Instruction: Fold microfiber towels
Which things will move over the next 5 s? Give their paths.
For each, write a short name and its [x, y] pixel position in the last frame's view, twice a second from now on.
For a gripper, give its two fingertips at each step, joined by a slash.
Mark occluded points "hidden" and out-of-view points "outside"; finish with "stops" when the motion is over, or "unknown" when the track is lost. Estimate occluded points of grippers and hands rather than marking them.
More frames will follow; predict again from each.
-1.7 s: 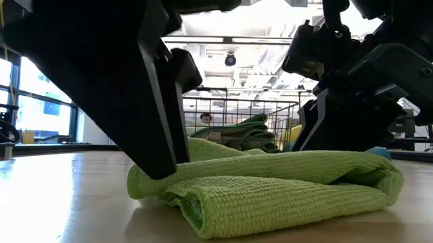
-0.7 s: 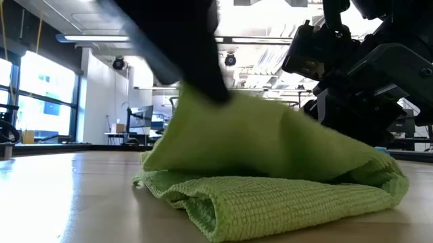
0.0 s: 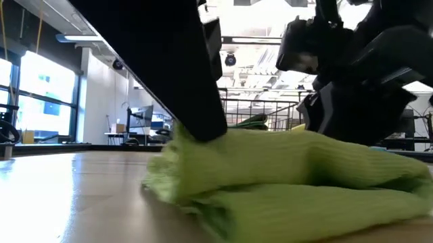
green microfiber towel: [288, 185] [303, 186] [316, 187] [318, 188] [320, 188] [321, 187] [321, 186] [313, 183] [301, 178] stops
robot's left gripper: [224, 152]/[223, 145] [262, 106]/[268, 74] [195, 178]/[185, 183] [193, 180]/[184, 184] [199, 178]/[191, 182] [197, 139]/[189, 136] [242, 130]/[238, 128] [231, 161]/[226, 162] [229, 155]/[225, 154] [240, 139]/[236, 136] [241, 140]/[238, 137]
robot's right gripper: [309, 182]/[300, 178] [334, 126]/[325, 128] [357, 142]/[364, 156] [339, 100]/[345, 123] [351, 167]/[355, 186] [391, 125]/[377, 142] outside [375, 154]/[404, 172] [364, 130]/[385, 134] outside [414, 164]/outside

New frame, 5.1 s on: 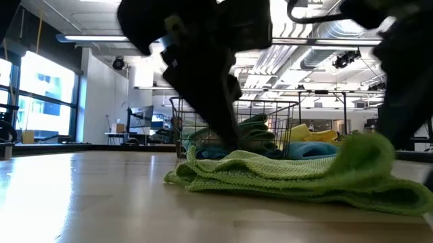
green microfiber towel: [301, 176] [281, 173] [273, 169] [274, 167] [275, 168] [270, 168] [271, 170] [269, 172] [267, 172] [267, 172] [261, 172]
robot's left gripper: [237, 147]/[235, 145] [210, 179]/[205, 179] [225, 171]/[223, 169] [271, 143]/[274, 143] [279, 137]/[279, 129] [210, 162]/[204, 164] [197, 176]/[191, 179] [194, 176]/[188, 179] [234, 131]/[230, 130] [220, 165]/[218, 165] [228, 162]/[227, 161]
robot's right gripper: [379, 162]/outside [322, 174]/[353, 190] [329, 112]/[351, 128] [321, 110]/[341, 123] [308, 115]/[328, 125] [264, 134]/[282, 146] [263, 158]/[279, 171] outside/[429, 131] outside [339, 126]/[363, 156] [307, 153]/[348, 192]

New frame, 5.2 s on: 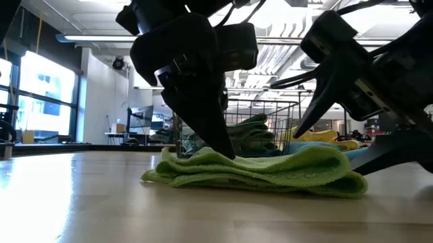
green microfiber towel: [257, 171] [242, 169] [243, 165] [261, 150] [221, 98] [205, 90] [207, 109] [210, 117] [213, 120] [215, 122] [217, 124]
robot's left gripper: [231, 160]/[230, 159] [235, 158]/[235, 156] [233, 135]/[234, 130] outside outside outside outside outside outside outside [170, 2]/outside
robot's right gripper: [291, 151]/[329, 190] [299, 179]/[314, 193] [295, 180]/[296, 180] [279, 115]/[279, 115] [224, 55]/[224, 55] [215, 51]/[215, 51] [204, 58]/[204, 58] [237, 107]/[237, 107] [240, 108]/[245, 112] [272, 79]/[280, 85] [321, 117]/[330, 118]

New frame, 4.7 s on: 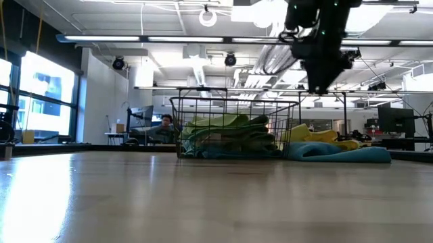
yellow microfiber towel: [317, 139] [317, 139] [317, 139] [318, 136] [317, 119] [314, 95] [323, 82] [325, 80] [327, 82] [340, 91] [323, 122]
robot's left gripper: outside [174, 7]/[175, 3] [179, 4]/[181, 0] [179, 4]/outside [181, 1]/outside outside outside [287, 13]/[295, 5] [292, 12]/[292, 11] outside [253, 70]/[253, 70]
robot's right gripper: [309, 92]/[317, 94] [325, 131]/[332, 130] [323, 134]/[330, 130] [324, 134]/[325, 134] [312, 79]/[312, 79] [294, 7]/[294, 7] outside outside outside [336, 0]/[336, 0] [327, 75]/[327, 75]

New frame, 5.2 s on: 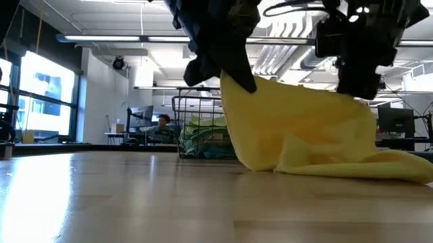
yellow microfiber towel: [317, 135] [313, 137] [312, 138] [310, 139] [309, 140] [309, 140] [312, 128] [316, 117] [319, 97] [330, 87] [334, 96]
robot's left gripper: [253, 91]/[253, 91] [242, 99]/[242, 99] [239, 99]/[239, 99] [228, 107]/[228, 107] [228, 107]/[228, 107] [228, 107]/[228, 107] [228, 107]/[228, 107] [225, 86]/[225, 86] [200, 38]/[200, 38] [224, 17]/[224, 17] [230, 14]/[230, 14]
robot's right gripper: [338, 93]/[338, 100] [372, 108]/[366, 118] [371, 125]/[364, 135] [358, 121]/[353, 133] [383, 132]/[374, 147] [357, 131]/[352, 143] [361, 155]/[357, 163] [347, 103]/[347, 104] [365, 48]/[365, 49] outside [376, 37]/[376, 38]

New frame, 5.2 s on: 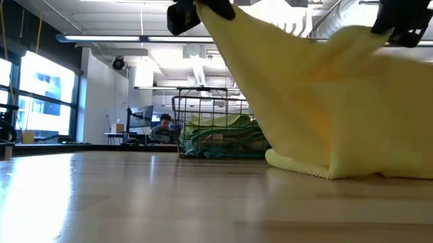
yellow microfiber towel: [333, 105] [311, 118] [311, 118] [309, 119] [308, 119] [308, 119] [308, 120] [308, 120] [307, 114] [306, 96] [304, 78]
robot's left gripper: [232, 21]/[232, 21] [234, 28]/[234, 28] [233, 28]/[233, 28] [232, 29]/[232, 29] [230, 31]/[230, 31] [230, 32]/[230, 32] [230, 31]/[230, 31] [228, 32]/[228, 32] [219, 39]/[219, 39] outside outside
robot's right gripper: [376, 34]/[374, 41] [372, 83]/[370, 88] [354, 91]/[351, 93] [350, 123]/[345, 125] [342, 108]/[341, 113] [353, 114]/[342, 124] [345, 104]/[328, 116] [351, 136]/[335, 143] [361, 136]/[361, 136] [376, 40]/[376, 40] outside

